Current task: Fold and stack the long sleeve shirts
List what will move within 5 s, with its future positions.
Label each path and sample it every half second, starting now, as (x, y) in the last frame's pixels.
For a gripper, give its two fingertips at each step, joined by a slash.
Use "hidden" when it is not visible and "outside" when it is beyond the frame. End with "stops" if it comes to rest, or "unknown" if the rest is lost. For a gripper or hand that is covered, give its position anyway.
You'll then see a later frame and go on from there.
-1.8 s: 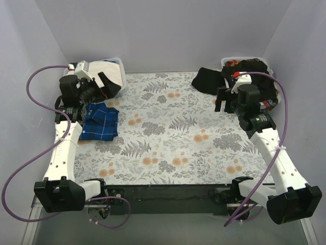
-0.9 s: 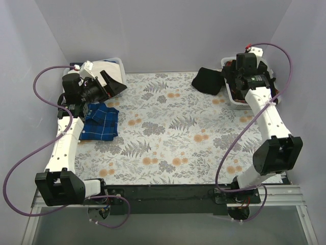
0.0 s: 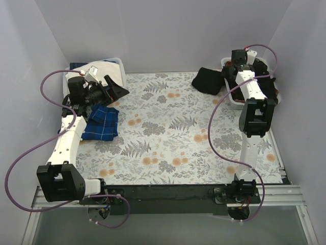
black long sleeve shirt: (251, 81) (251, 81) (228, 77) (202, 84) (183, 123) (184, 147) (183, 149) (183, 149) (183, 148) (183, 146) (175, 139)
robot's left gripper: (119, 98)/(128, 91) (119, 99)/(129, 92) (119, 97)/(128, 91) (110, 96)/(122, 88) (99, 98)/(112, 87) (122, 124)/(134, 118) (142, 152)/(151, 149) (149, 157)/(152, 156) (151, 143)/(151, 143) (142, 130)/(142, 130) (105, 95)/(105, 95)
robot's right gripper: (238, 78)/(246, 81) (243, 81)/(243, 81) (235, 56)/(235, 56) (197, 46)/(197, 46) (203, 74)/(204, 74) (205, 129)/(219, 131) (190, 140)/(203, 139) (187, 144)/(201, 144) (191, 149)/(206, 149) (192, 153)/(192, 153) (210, 131)/(210, 131)

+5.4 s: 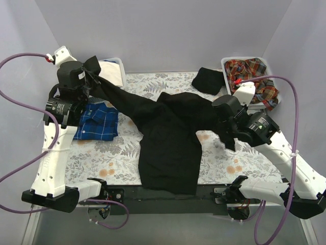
black long sleeve shirt: (168, 132) (170, 132) (182, 121) (186, 117) (184, 118) (184, 118) (182, 117) (170, 116) (164, 113) (165, 115) (160, 113)
robot's left gripper: (92, 77)/(92, 77) (93, 88)/(93, 88) (96, 100)/(96, 100) (100, 102)/(100, 102) (105, 99)/(105, 99) (105, 92)/(105, 92) (88, 86)/(88, 86) (55, 92)/(55, 92) (83, 108)/(83, 108) (88, 105)/(88, 105) (80, 87)/(80, 87)
robot's right gripper: (229, 111)/(229, 111) (241, 77)/(241, 77) (259, 21)/(259, 21) (224, 27)/(241, 30) (214, 103)/(230, 105) (219, 150)/(231, 153) (217, 154)/(217, 154) (220, 101)/(220, 101) (208, 90)/(221, 91) (201, 149)/(208, 148) (184, 146)/(191, 146)

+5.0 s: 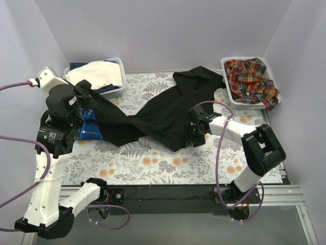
black long sleeve shirt: (159, 113) (158, 111) (156, 108) (161, 115) (167, 125) (172, 134) (171, 136) (170, 138) (170, 137) (169, 135) (166, 127)
robot's left gripper: (80, 87)/(80, 87) (82, 79)/(82, 79) (81, 77)/(81, 77) (88, 87)/(88, 87) (96, 96)/(96, 96) (86, 111)/(86, 110) (76, 118)/(91, 110) (137, 119)/(147, 117) (156, 129)/(164, 127) (151, 118)/(158, 116) (147, 105)/(154, 103)
robot's right gripper: (185, 146)/(193, 146) (177, 145)/(186, 145) (180, 135)/(180, 135) (184, 123)/(184, 123) (218, 161)/(218, 161) (217, 170)/(229, 172) (205, 148)/(216, 149) (204, 161)/(213, 163) (207, 163)/(217, 165) (210, 160)/(219, 162) (211, 149)/(220, 151)

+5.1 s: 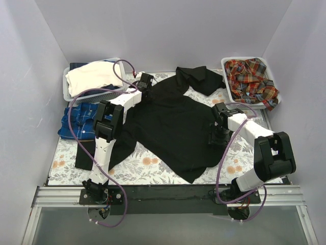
robot's left gripper: (142, 99)/(149, 97) (139, 95)/(145, 93) (136, 95)/(143, 93) (133, 100)/(141, 98) (131, 103)/(142, 100) (125, 105)/(138, 102) (118, 118)/(131, 114) (116, 137)/(129, 132) (123, 157)/(134, 150) (132, 155)/(132, 155) (131, 151)/(131, 151)
robot's right gripper: (210, 148)/(219, 149) (192, 152)/(200, 151) (203, 167)/(211, 169) (220, 146)/(227, 148) (221, 130)/(229, 133) (213, 128)/(221, 129) (219, 102)/(228, 102) (209, 130)/(219, 130) (207, 133)/(217, 134) (222, 154)/(231, 158) (226, 156)/(235, 160)

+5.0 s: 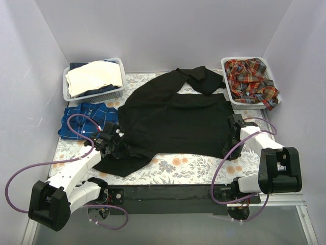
black long sleeve shirt: (168, 123) (169, 124) (173, 125) (173, 123) (173, 120) (173, 119) (173, 118) (173, 118) (173, 118) (173, 118) (176, 117)
robot's left gripper: (130, 152)/(130, 152) (126, 148)/(126, 148) (129, 159)/(129, 159) (128, 146)/(128, 146) (131, 133)/(131, 133) (131, 129)/(131, 129) (132, 127)/(139, 124) (120, 120)/(129, 114) (100, 130)/(109, 118) (93, 138)/(103, 122) (91, 141)/(99, 125)
robot's right gripper: (226, 158)/(229, 159) (228, 161)/(228, 161) (240, 162)/(240, 162) (240, 160)/(240, 160) (240, 147)/(240, 147) (238, 131)/(238, 131) (234, 126)/(241, 129) (184, 135)/(192, 134) (131, 149)/(137, 141) (121, 170)/(125, 160) (124, 160)/(124, 160)

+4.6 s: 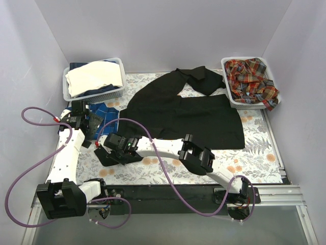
black long sleeve shirt: (173, 118) (176, 117) (178, 115) (178, 115) (178, 115) (178, 115) (178, 116) (180, 122) (182, 126) stops
robot's left gripper: (91, 141)/(99, 125) (92, 138)/(101, 121) (100, 138)/(110, 124) (111, 139)/(121, 128) (112, 141)/(123, 130) (116, 141)/(127, 131) (121, 139)/(133, 131) (127, 135)/(139, 127) (134, 146)/(146, 139) (132, 151)/(143, 143) (130, 155)/(142, 147)
robot's right gripper: (120, 162)/(121, 161) (141, 150)/(141, 150) (161, 105)/(161, 105) (162, 95)/(162, 95) (157, 87)/(171, 84) (186, 136)/(199, 133) (187, 145)/(199, 143) (192, 156)/(203, 156) (170, 117)/(181, 116) (156, 117)/(165, 114) (145, 126)/(154, 119)

